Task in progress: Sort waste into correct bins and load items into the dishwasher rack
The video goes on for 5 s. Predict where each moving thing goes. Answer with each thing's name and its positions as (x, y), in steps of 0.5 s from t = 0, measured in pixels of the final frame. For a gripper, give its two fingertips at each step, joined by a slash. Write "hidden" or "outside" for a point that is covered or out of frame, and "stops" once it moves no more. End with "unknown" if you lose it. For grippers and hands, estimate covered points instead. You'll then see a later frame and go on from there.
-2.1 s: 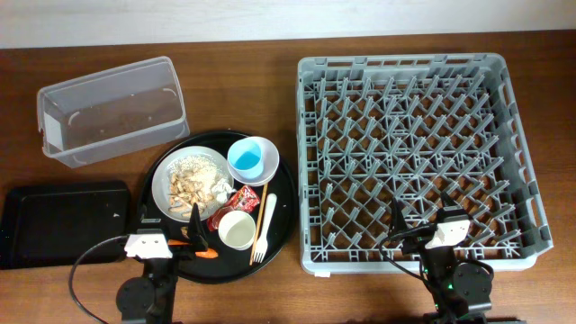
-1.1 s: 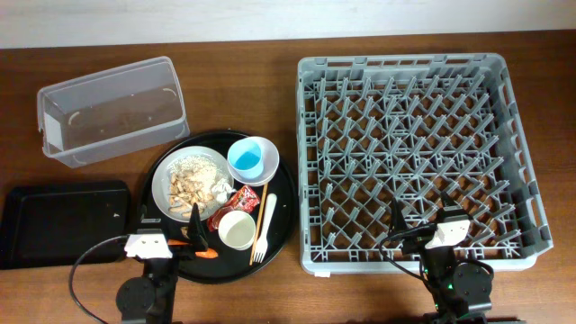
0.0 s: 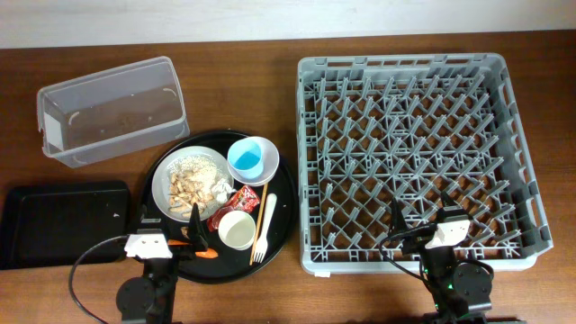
crumpled white tissue: (221, 189) (221, 189) (221, 189) (221, 189) (221, 189) hidden (221, 189) hidden hidden (168, 115) (192, 130)
robot's left gripper: (145, 207)/(193, 204) (145, 206)/(193, 204) (142, 211)/(191, 208) (144, 193)/(192, 187) (178, 192)/(211, 186) (205, 191)/(231, 189) (213, 194)/(220, 194) (215, 195)/(215, 195) (172, 126)/(172, 126) (123, 112)/(146, 107) (141, 127)/(165, 122)
robot's right gripper: (395, 200)/(441, 193) (395, 199)/(440, 193) (393, 214)/(436, 209) (395, 217)/(440, 219) (393, 218)/(438, 222) stops

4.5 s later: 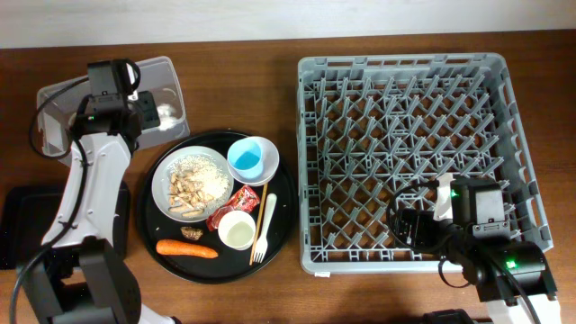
crumpled white tissue: (167, 114) (190, 129) (208, 140) (208, 140) hidden hidden (165, 133) (165, 136) (167, 136) (176, 131) hidden
robot's left gripper: (124, 111)/(146, 106) (139, 128)/(162, 122) (186, 116)/(208, 114) (207, 131)/(215, 130) (206, 128)/(206, 128) (133, 95)/(148, 92) (143, 110)/(161, 106) (154, 136)/(168, 134) (144, 116)/(164, 112) (196, 99)/(217, 98) (182, 136)/(201, 135)

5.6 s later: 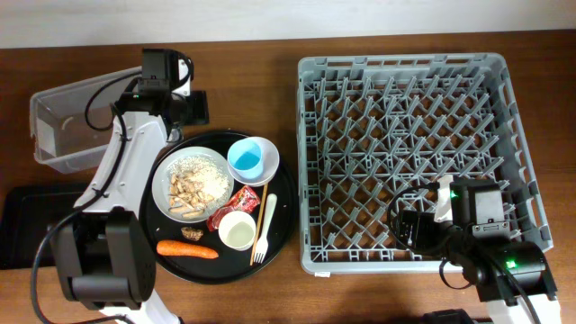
clear plastic bin: (105, 118) (102, 118) (79, 120) (79, 120) (79, 122) (80, 126) (80, 131) stops
crumpled white tissue: (171, 136) hidden hidden hidden (134, 148) hidden hidden hidden (135, 157) stops
robot's left gripper: (180, 110)/(204, 108) (179, 116)/(205, 115) (149, 126)/(174, 124) (109, 125)/(135, 118) (117, 146)/(142, 140) (118, 158)/(145, 152) (133, 147)/(165, 140) (182, 182)/(215, 182) (193, 215)/(224, 216) (202, 222)/(223, 222) (213, 221)/(213, 221)

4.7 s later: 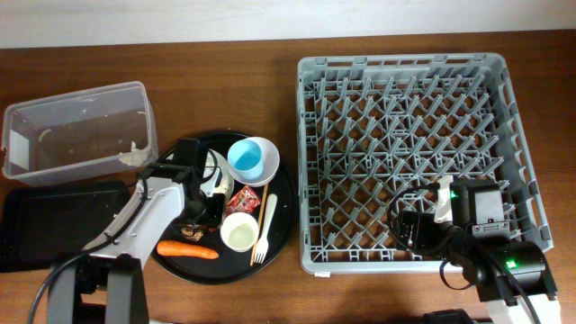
red wrapper: (234, 207) (232, 206) (189, 136) (179, 122) (208, 96) (208, 96) (208, 96) (208, 95) (212, 97) (200, 76) (136, 99)
robot's left gripper: (206, 222)/(220, 222) (212, 225)/(212, 225) (171, 160)/(171, 160) (117, 127)/(121, 126) (129, 125)/(144, 119) (172, 75)/(202, 71) (188, 99)/(215, 94) (201, 108)/(212, 107) (207, 111)/(207, 111) (200, 100)/(200, 100) (119, 120)/(119, 120)

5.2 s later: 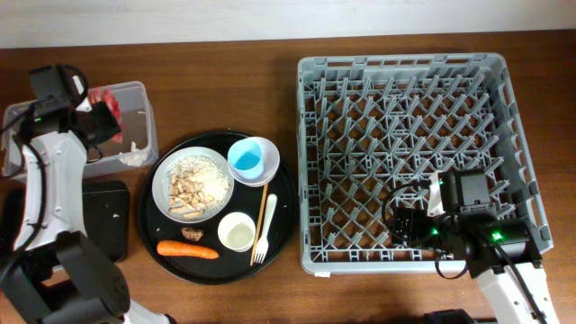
red wrapper: (106, 114) hidden (120, 138) (120, 138) hidden (120, 138) (120, 138) (120, 138) hidden hidden hidden
blue cup: (246, 158) (246, 158) (246, 159) (250, 156) (272, 140) (321, 176) (336, 181) (343, 178) (401, 183) (476, 197) (487, 211)
robot's left gripper: (96, 131)/(107, 126) (147, 134)/(168, 125) (221, 157)/(243, 154) (234, 165)/(234, 165) (270, 141)/(270, 141) (321, 176)/(321, 176) (324, 180)/(324, 180) (314, 178)/(320, 181) (199, 165)/(205, 165) (185, 167)/(191, 167) (185, 167)/(191, 167)
robot's right gripper: (392, 225)/(436, 230) (392, 225)/(436, 230) (392, 225)/(436, 230) (392, 225)/(436, 230) (363, 204)/(401, 193) (340, 219)/(357, 180) (341, 213)/(351, 178) (343, 205)/(353, 182) (394, 190)/(417, 189) (476, 201)/(502, 215) (472, 200)/(516, 225)

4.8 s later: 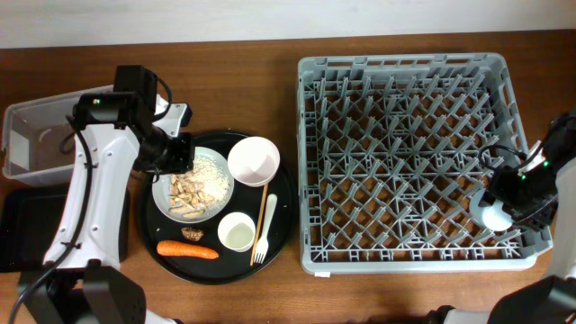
blue cup: (491, 211) (482, 211) stops
white cup: (237, 231) (237, 231) (237, 231) (240, 224) (263, 190) (323, 173) (337, 173) (339, 176) (357, 168) (404, 169) (450, 170)
robot's left gripper: (185, 167)/(191, 167) (184, 169)/(192, 169) (200, 210)/(215, 210) (226, 229)/(227, 229) (247, 167)/(247, 167) (322, 160)/(322, 160) (331, 168)/(331, 168) (332, 169)/(332, 169) (301, 168)/(307, 169) (213, 168)/(224, 168) (206, 170)/(219, 169)
robot's right gripper: (481, 205)/(509, 221) (465, 197)/(508, 222) (421, 190)/(464, 200) (419, 191)/(462, 199) (414, 188)/(456, 194) (367, 198)/(377, 166) (349, 206)/(349, 168) (344, 204)/(344, 177) (363, 190)/(373, 174) (461, 163)/(489, 170) (460, 158)/(502, 175)

